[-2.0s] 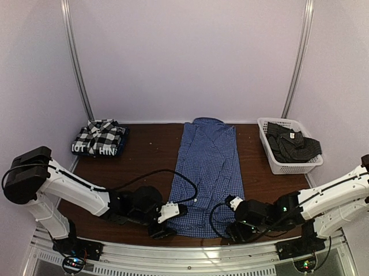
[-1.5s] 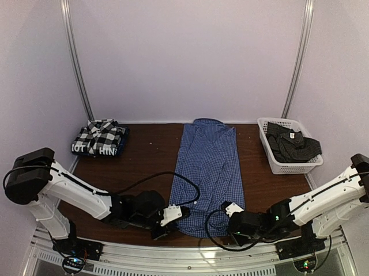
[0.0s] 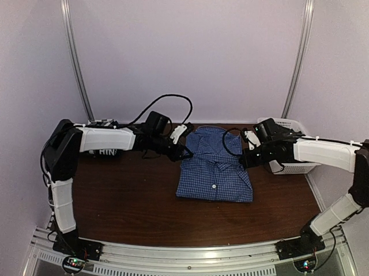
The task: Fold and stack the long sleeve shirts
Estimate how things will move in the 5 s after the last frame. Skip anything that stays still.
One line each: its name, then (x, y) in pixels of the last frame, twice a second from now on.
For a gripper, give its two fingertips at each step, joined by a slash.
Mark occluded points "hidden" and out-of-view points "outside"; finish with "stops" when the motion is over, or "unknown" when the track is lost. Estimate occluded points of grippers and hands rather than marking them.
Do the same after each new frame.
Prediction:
blue checked shirt: (214, 166) (211, 166) (210, 166) (210, 166) (208, 167) (203, 175) (198, 185) (198, 185) (198, 185) (199, 185) (200, 187)
robot's left gripper: (191, 155)/(191, 155) (178, 157)/(182, 159) (175, 151)/(184, 155) (176, 161)/(184, 165) (183, 176)/(190, 181) (173, 193)/(181, 200) (155, 192)/(168, 206) (143, 182)/(158, 195) (149, 190)/(160, 204) (154, 196)/(161, 212) (161, 211)/(166, 228)
robot's right gripper: (241, 161)/(241, 161) (238, 161)/(243, 160) (236, 157)/(251, 156) (224, 167)/(236, 166) (224, 178)/(235, 176) (214, 190)/(227, 186) (216, 203)/(231, 193) (217, 220)/(230, 207) (218, 228)/(228, 217) (220, 227)/(223, 223) (222, 227)/(222, 227)

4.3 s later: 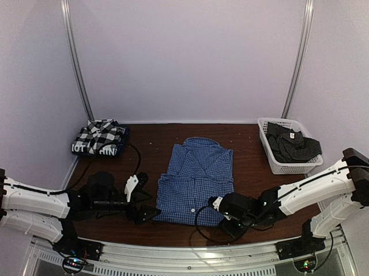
blue checked shirt: (198, 185) (199, 186) (201, 189) (203, 189) (205, 189) (203, 190) (202, 195) (201, 200) stops
robot's left gripper: (152, 197)/(161, 212) (155, 202)/(161, 217) (165, 215)/(170, 233) (171, 220)/(172, 223) (181, 216)/(182, 216) (176, 212)/(176, 213) (177, 215)/(178, 215) (169, 223)/(169, 223) (162, 230)/(163, 230) (170, 203)/(170, 203) (175, 197)/(175, 197)
robot's right gripper: (220, 228)/(228, 219) (223, 228)/(223, 228) (225, 227)/(225, 227) (228, 225)/(228, 225) (229, 226)/(231, 224) (222, 234)/(235, 220) (224, 236)/(235, 223) (225, 243)/(225, 243) (223, 248)/(224, 246) (226, 206)/(233, 201) (221, 210)/(233, 200)

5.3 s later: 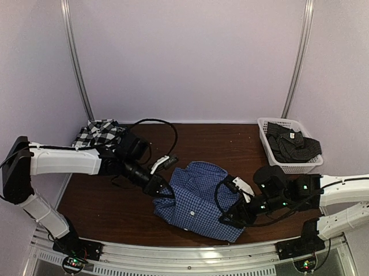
blue checked shirt: (199, 203) (198, 208) (196, 214) (196, 211) (197, 206) stops
robot's left gripper: (175, 196)/(175, 196) (168, 200)/(168, 200) (155, 219)/(155, 219) (169, 194)/(169, 194) (173, 183)/(173, 182) (181, 178)/(182, 178) (178, 177)/(181, 176) (173, 158)/(177, 159) (186, 176)/(190, 178) (181, 184)/(186, 186) (179, 181)/(185, 184)
robot's right gripper: (219, 221)/(229, 211) (217, 229)/(217, 229) (211, 251)/(211, 251) (222, 206)/(223, 205) (230, 193)/(234, 192) (236, 197)/(238, 197) (241, 198)/(246, 198) (240, 184)/(248, 183) (222, 190)/(229, 188) (229, 197)/(237, 195) (220, 178)/(236, 173)

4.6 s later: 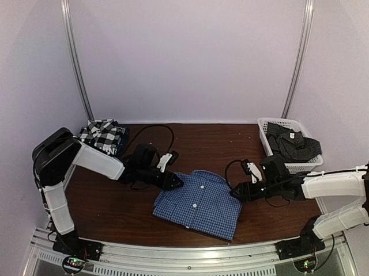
blue checked shirt: (199, 204) (199, 204) (199, 204) (200, 205) (209, 197) (232, 175) (255, 152) (238, 173) (220, 190) (213, 188) (212, 186)
robot's left gripper: (178, 182)/(183, 184) (182, 192)/(187, 196) (181, 204)/(187, 209) (177, 203)/(184, 208) (175, 204)/(181, 210) (171, 200)/(178, 206) (144, 167)/(155, 171) (132, 166)/(144, 168) (116, 160)/(131, 161) (116, 160)/(133, 161) (119, 163)/(136, 165)
robot's right gripper: (230, 193)/(241, 191) (216, 175)/(232, 170) (208, 175)/(219, 173) (208, 181)/(214, 179) (204, 192)/(207, 191) (208, 196)/(209, 196) (251, 137)/(252, 137) (228, 158)/(229, 157) (176, 199)/(192, 184) (201, 157)/(220, 151) (194, 169)/(205, 167)

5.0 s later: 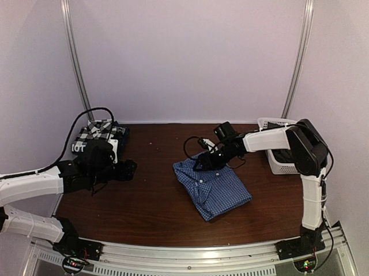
blue checked shirt: (212, 186) (217, 183) (217, 183) (213, 182) (190, 173) (187, 172) (187, 172) (194, 173) (205, 177) stops
robot's left gripper: (119, 163)/(136, 165) (120, 166)/(137, 168) (123, 167)/(140, 169) (126, 167)/(142, 169) (123, 166)/(140, 167) (126, 170)/(145, 171) (147, 171)/(158, 170) (164, 177)/(168, 177) (164, 175)/(176, 175) (118, 137)/(136, 137) (111, 139)/(126, 142)
robot's right gripper: (195, 169)/(205, 168) (215, 158)/(225, 162) (232, 174)/(247, 177) (225, 204)/(240, 204) (153, 209)/(168, 204) (192, 172)/(210, 169) (212, 169)/(226, 169) (225, 177)/(226, 177) (235, 176)/(245, 176) (232, 171)/(246, 172) (227, 174)/(241, 174)

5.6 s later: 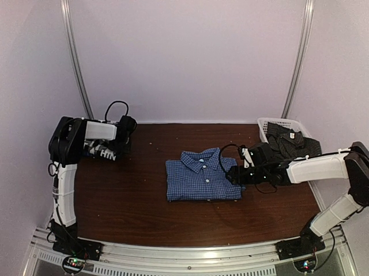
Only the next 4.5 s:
blue checked shirt: (205, 177) (205, 177) (205, 177) (206, 176) (206, 176) (205, 176) (206, 166) (207, 153) (180, 142) (146, 131)
folded stack with black-and-white plaid shirt: (103, 141) (126, 148) (141, 150) (145, 149) stops
robot's left gripper: (118, 150)/(121, 150) (144, 165)/(147, 165) (169, 153)/(176, 152) (164, 143)/(176, 141) (161, 173)/(171, 172) (171, 176)/(178, 175) (185, 179)/(187, 179) (188, 161)/(188, 161) (152, 125)/(153, 125) (122, 128)/(123, 128)
robot's right gripper: (226, 176)/(239, 176) (225, 178)/(239, 178) (226, 183)/(241, 182) (231, 179)/(247, 178) (232, 176)/(247, 177) (227, 175)/(236, 178) (227, 181)/(229, 182) (231, 156)/(232, 156) (205, 127)/(205, 127) (169, 127)/(170, 127)

